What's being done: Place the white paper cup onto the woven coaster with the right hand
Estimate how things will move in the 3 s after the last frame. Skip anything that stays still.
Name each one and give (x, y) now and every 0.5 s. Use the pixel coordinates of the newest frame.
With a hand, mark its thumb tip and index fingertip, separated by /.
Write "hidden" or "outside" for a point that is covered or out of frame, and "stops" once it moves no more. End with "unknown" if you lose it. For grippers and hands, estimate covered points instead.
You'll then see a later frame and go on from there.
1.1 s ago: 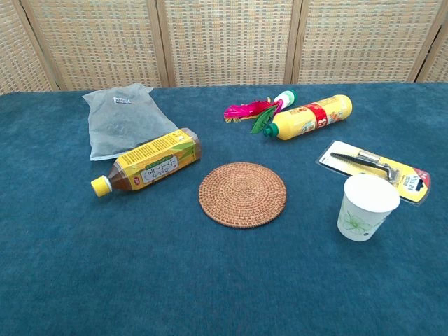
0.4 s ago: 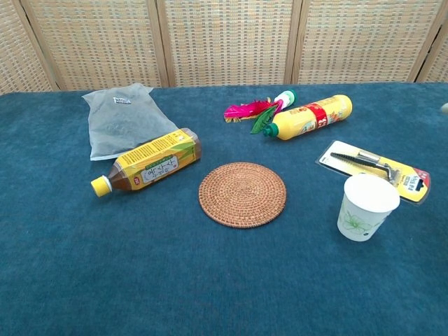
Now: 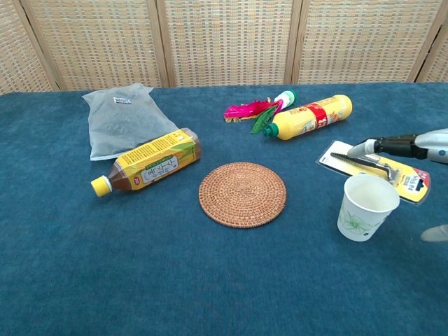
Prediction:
white paper cup: (367, 207) (367, 207) (338, 195) (268, 176) (234, 177) stops
right robot hand: (423, 237)/(349, 153) (402, 231)/(343, 174) (348, 204)/(324, 170) (277, 182)/(259, 151) (246, 182)/(223, 147) (279, 173)/(234, 112) (356, 133)/(307, 57)

